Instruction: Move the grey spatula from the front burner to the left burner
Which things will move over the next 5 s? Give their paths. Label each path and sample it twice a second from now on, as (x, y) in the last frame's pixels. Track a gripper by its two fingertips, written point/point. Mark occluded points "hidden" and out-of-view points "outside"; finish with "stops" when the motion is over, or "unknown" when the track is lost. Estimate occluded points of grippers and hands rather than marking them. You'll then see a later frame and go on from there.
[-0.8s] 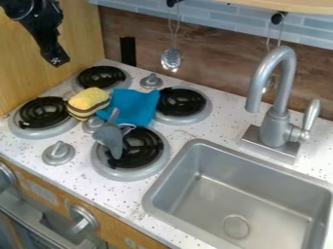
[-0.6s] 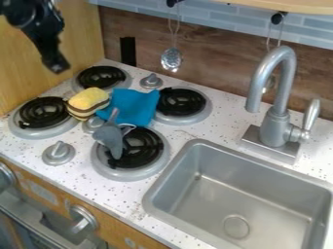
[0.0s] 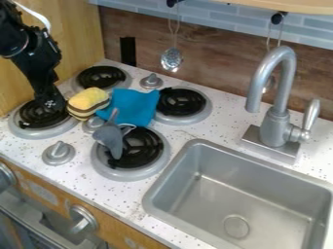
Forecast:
grey plush toy: (110, 135) (110, 135) (110, 135) (110, 135) (108, 132) (111, 124) (104, 100) (70, 97) (36, 95) (25, 99) (24, 106)
black robot gripper: (52, 112)/(65, 104) (78, 130)/(90, 121) (98, 142)/(109, 133) (108, 146)/(117, 136) (106, 147)/(114, 138) (108, 139)/(117, 130) (99, 110)/(109, 103) (69, 108)/(71, 102) (40, 106)/(33, 101) (30, 108)/(19, 103) (32, 111)/(22, 105)

